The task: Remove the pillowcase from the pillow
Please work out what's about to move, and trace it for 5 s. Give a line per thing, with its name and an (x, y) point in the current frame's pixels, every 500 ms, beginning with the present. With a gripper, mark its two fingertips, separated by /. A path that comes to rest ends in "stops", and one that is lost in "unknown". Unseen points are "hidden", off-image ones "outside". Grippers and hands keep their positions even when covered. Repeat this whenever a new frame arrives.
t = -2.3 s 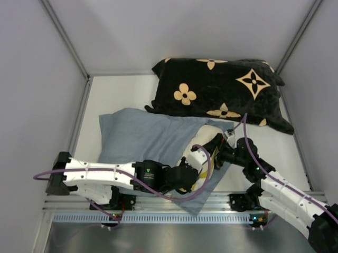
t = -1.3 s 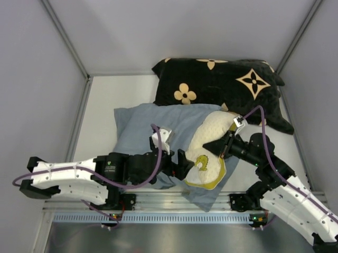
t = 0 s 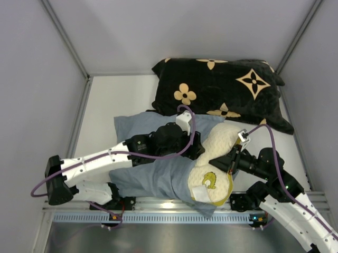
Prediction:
cream pillow with yellow trim: (183, 157) (191, 159) (206, 156) (217, 147) (231, 140) (231, 143) (234, 144) (242, 139) (245, 134) (258, 132) (264, 131)
blue-grey pillowcase: (165, 157) (165, 160) (166, 160) (176, 153) (190, 145) (190, 146) (189, 144) (178, 135) (166, 127) (162, 126) (157, 124)
robot's left gripper: (190, 143)/(204, 150) (188, 137)/(188, 137) (164, 134)/(164, 134) (157, 134)/(174, 135) (146, 155)/(162, 154) (156, 174)/(171, 175) (162, 167)/(162, 167) (116, 133)/(116, 133) (80, 133)/(81, 133) (69, 131)/(69, 131) (60, 133)/(60, 133)
robot's right gripper: (210, 161)/(210, 161) (213, 163)/(213, 162) (239, 153)/(240, 152) (232, 141)/(233, 141) (256, 130)/(257, 130) (255, 133)/(257, 133) (256, 135)/(257, 135) (271, 130)/(272, 131) (284, 129)/(285, 129) (305, 129)/(306, 129) (317, 131)/(318, 132)

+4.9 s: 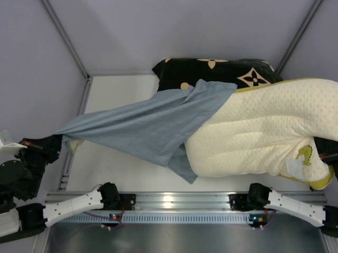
cream pillow with yellow trim: (268, 132) (253, 128) (239, 131) (235, 133) (232, 136) (230, 138) (225, 140) (226, 151) (223, 150) (205, 152) (183, 155)
blue-grey pillowcase: (156, 125) (161, 121) (165, 121) (161, 120) (158, 124) (156, 125) (148, 129) (136, 136) (127, 139) (113, 146) (105, 146)
robot's left gripper: (59, 133)/(59, 133) (95, 138)/(95, 138) (141, 142)/(141, 142) (159, 134)/(178, 138) (174, 108)/(193, 113) (180, 103)/(186, 104) (169, 105)/(169, 105) (121, 106)/(121, 106) (94, 117)/(95, 117) (79, 112)/(79, 112) (94, 106)/(94, 106)
robot's right gripper: (318, 131)/(319, 131) (284, 131)/(286, 132) (263, 135)/(265, 135) (257, 138)/(259, 138) (254, 142)/(256, 142) (251, 145)/(252, 145) (250, 146)/(251, 146) (262, 150)/(263, 149) (256, 148)/(257, 147) (237, 153)/(238, 153) (211, 160)/(212, 160)

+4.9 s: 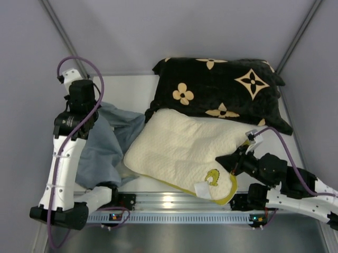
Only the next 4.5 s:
cream pillow with yellow trim: (187, 154) (163, 158) (149, 154) (140, 151) (140, 149) (149, 145) (154, 144) stops
blue-grey pillowcase: (107, 144) (95, 153) (77, 155) (70, 150) (70, 149) (72, 149) stops
robot's left gripper: (86, 103)/(86, 103) (104, 119)/(106, 118) (104, 121)/(123, 113) (115, 125)/(132, 119) (131, 133)/(148, 129) (141, 136)/(158, 134) (142, 139)/(160, 137) (147, 141)/(163, 139) (159, 149)/(171, 149) (167, 160)/(162, 167)
robot's right gripper: (217, 158)/(218, 158) (194, 168)/(195, 167) (180, 161)/(181, 161) (168, 158)/(169, 158) (170, 154)/(171, 153) (190, 147)/(198, 147) (197, 143)/(215, 144) (210, 140)/(228, 142) (217, 145)/(232, 146) (213, 156)/(225, 156)

